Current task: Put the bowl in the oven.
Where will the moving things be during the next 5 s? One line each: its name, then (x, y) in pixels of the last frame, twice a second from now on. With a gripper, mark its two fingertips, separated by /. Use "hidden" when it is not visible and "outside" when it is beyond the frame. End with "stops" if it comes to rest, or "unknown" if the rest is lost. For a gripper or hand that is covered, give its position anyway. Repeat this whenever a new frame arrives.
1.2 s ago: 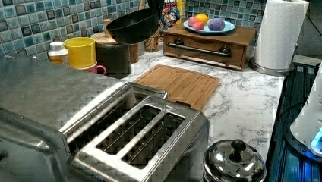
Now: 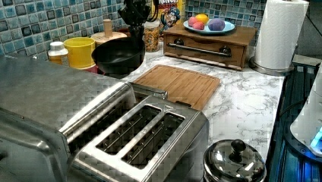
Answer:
black bowl: (118, 55) (113, 60) (109, 65) hidden hidden hidden hidden hidden hidden hidden hidden
black robot gripper: (137, 45)/(141, 44) (130, 48)/(134, 46) (124, 52)/(128, 50) (116, 60)/(120, 58) (108, 70)/(112, 68) (100, 79)/(104, 77) (93, 86)/(97, 84) (88, 89)/(92, 87) (87, 93)/(91, 91) (83, 93)/(98, 95) (86, 81)/(104, 85)

